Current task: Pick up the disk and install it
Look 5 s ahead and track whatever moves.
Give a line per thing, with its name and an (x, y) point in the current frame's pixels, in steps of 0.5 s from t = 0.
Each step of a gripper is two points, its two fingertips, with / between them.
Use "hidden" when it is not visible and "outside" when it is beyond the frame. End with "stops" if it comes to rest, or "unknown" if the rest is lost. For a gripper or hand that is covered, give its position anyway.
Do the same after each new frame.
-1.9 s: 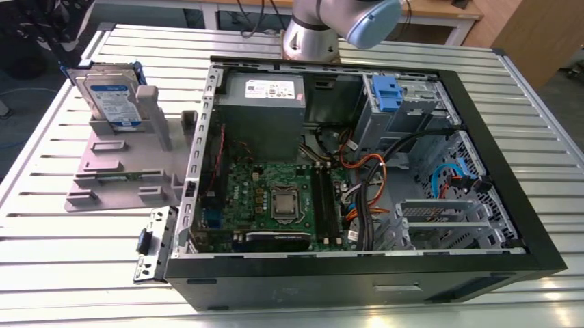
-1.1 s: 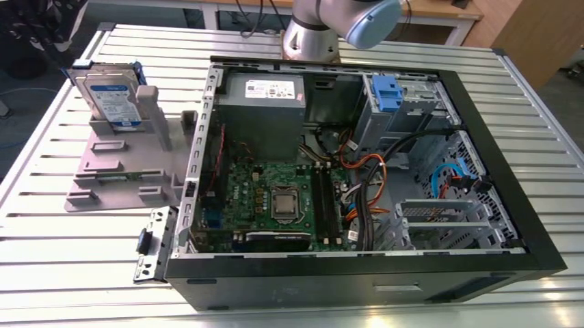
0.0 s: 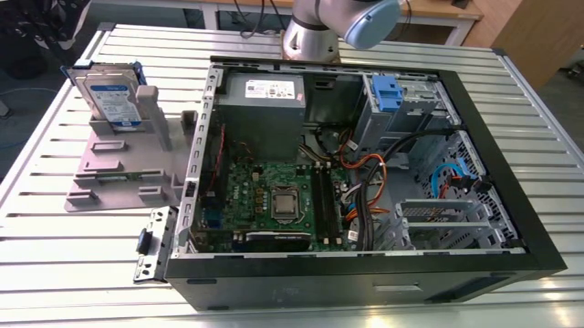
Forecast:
gripper: (73, 63)/(73, 63) (75, 63)/(75, 63) (76, 66)/(76, 66) (74, 69)/(74, 69) (75, 72)/(74, 72) (74, 75)/(74, 75) (74, 77)/(74, 77) (74, 79)/(74, 79) stops

